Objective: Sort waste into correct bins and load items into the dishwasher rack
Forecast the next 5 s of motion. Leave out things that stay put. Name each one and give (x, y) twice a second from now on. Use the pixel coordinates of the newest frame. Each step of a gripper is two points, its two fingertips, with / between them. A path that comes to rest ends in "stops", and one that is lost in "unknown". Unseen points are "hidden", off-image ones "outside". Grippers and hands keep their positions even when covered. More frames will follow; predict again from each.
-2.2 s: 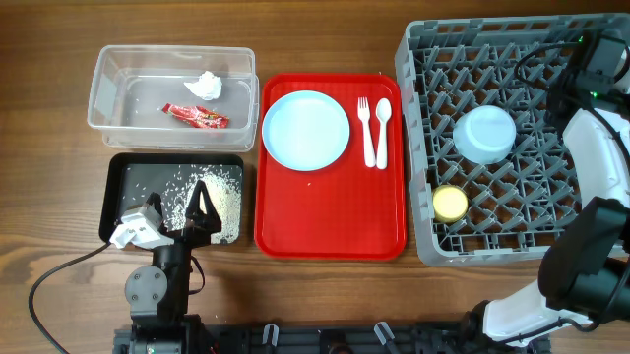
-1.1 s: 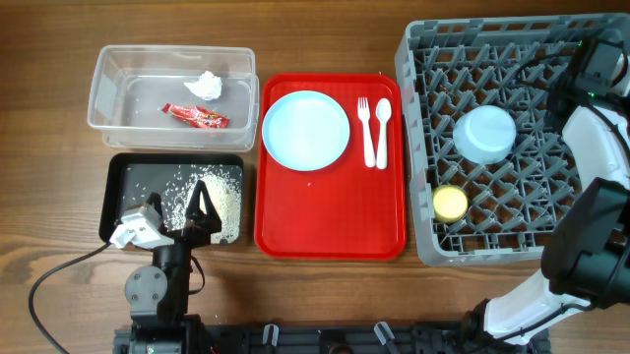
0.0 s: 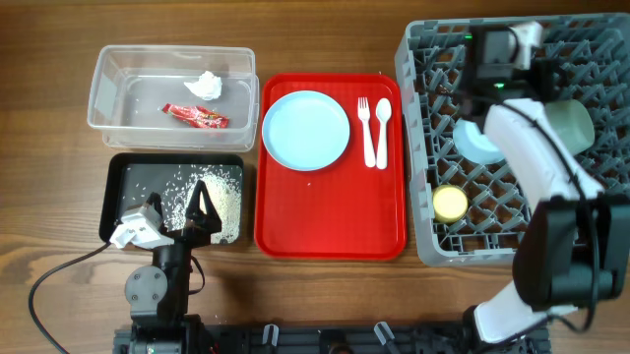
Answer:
light blue plate: (305, 130) (305, 130) (305, 130) (305, 130) (305, 130) (305, 130) (305, 130) (305, 130) (305, 130) (325, 123) (426, 92)
robot's right gripper: (537, 76)/(562, 72) (387, 97)/(411, 87) (341, 139)/(352, 135) (558, 98)/(558, 98) (597, 103)/(597, 103) (590, 128)/(590, 128) (563, 128)/(563, 128) (446, 85)/(451, 85) (339, 128)/(363, 125) (341, 139)/(346, 139) (366, 127)/(366, 127)

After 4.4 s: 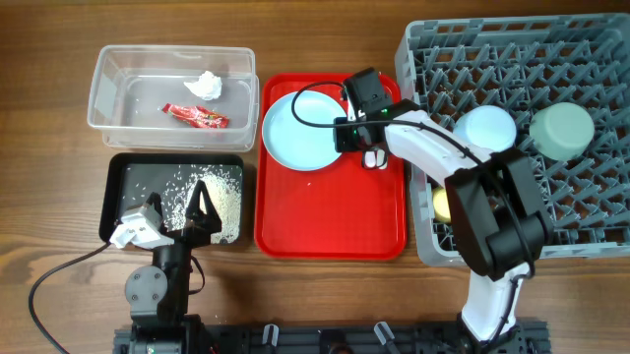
light blue plate: (305, 130) (406, 98) (507, 66) (560, 48) (547, 49) hidden (524, 66) stops
white plastic fork: (366, 132) (366, 132) (366, 132) (366, 132) (366, 132) (366, 132) (366, 132) (366, 132) (382, 122) (402, 110) (421, 98)
robot's right gripper: (337, 139)/(351, 138) (358, 140)/(358, 140) (521, 59)/(521, 59) (615, 60)/(615, 60) (592, 49)/(592, 49) (530, 35)/(566, 33) (380, 97)/(412, 89) (347, 125)/(375, 120) (355, 136)/(373, 133) (366, 135)/(368, 135) (407, 87)/(408, 87)

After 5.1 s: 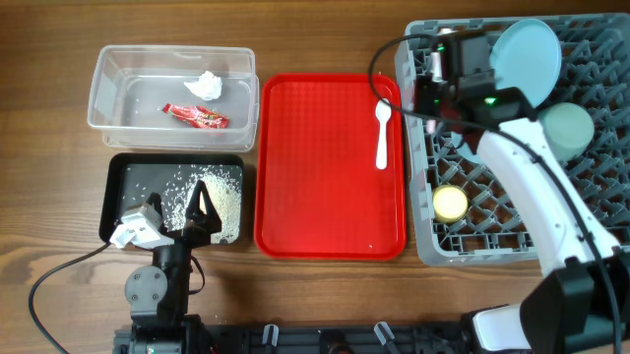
white plastic fork: (429, 97) hidden hidden hidden hidden (433, 141) stops
white plastic spoon: (383, 133) (383, 133) (383, 133) (382, 126) (381, 110) (412, 102) (427, 124) stops
robot's right gripper: (432, 90)/(433, 90) (391, 107)/(422, 102) (364, 116)/(389, 115) (373, 131)/(381, 131) (374, 114)/(375, 114) (438, 79)/(439, 79) (404, 92)/(451, 87) (411, 131)/(473, 106) (449, 163)/(517, 146) (469, 144)/(539, 138) (454, 175)/(513, 174)

